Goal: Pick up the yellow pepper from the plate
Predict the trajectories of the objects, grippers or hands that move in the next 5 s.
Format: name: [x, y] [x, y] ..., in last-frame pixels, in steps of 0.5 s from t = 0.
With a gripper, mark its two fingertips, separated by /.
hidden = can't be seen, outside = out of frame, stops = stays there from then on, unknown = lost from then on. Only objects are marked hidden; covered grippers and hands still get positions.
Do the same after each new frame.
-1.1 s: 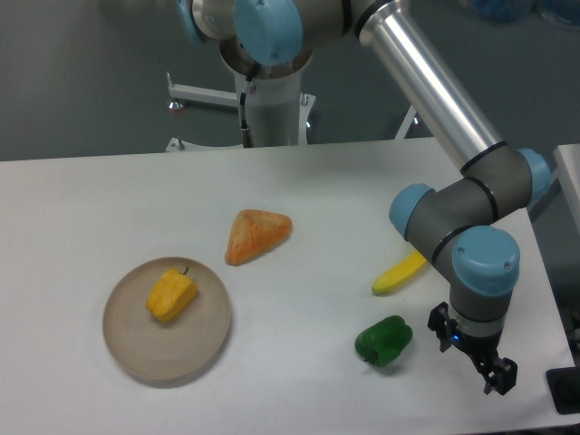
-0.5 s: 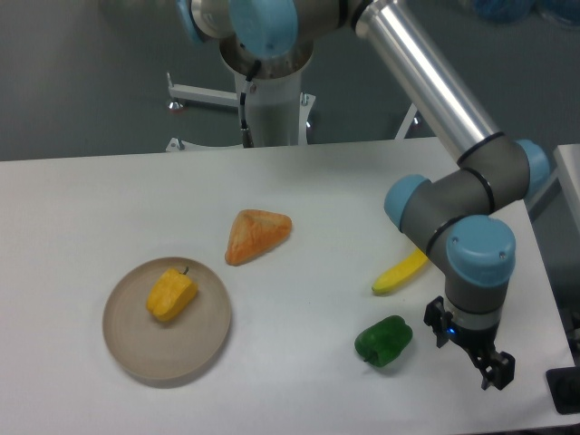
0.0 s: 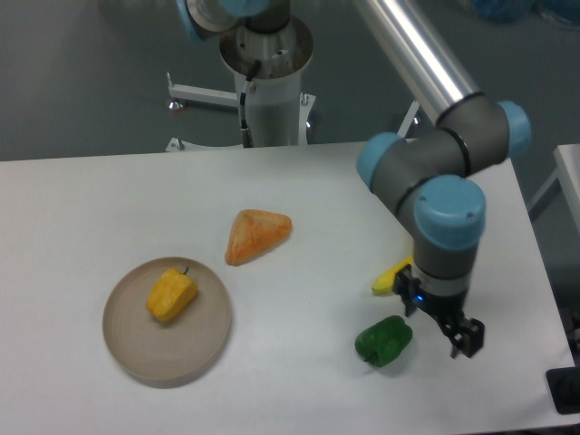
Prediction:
yellow bell pepper: [171, 295] [171, 295] [171, 295] [171, 295] [171, 295] [171, 295] [171, 295] [171, 295] [203, 298] [239, 301] [301, 295]
gripper: [456, 353]/[413, 314] [392, 307]/[349, 272] [302, 269]/[258, 243] [237, 274]/[192, 251] [211, 287]/[169, 263] [196, 294]/[156, 269] [192, 292]/[153, 267] [190, 291]/[159, 270] [183, 289]/[165, 277] [210, 298]/[192, 285] [327, 287]/[307, 273]

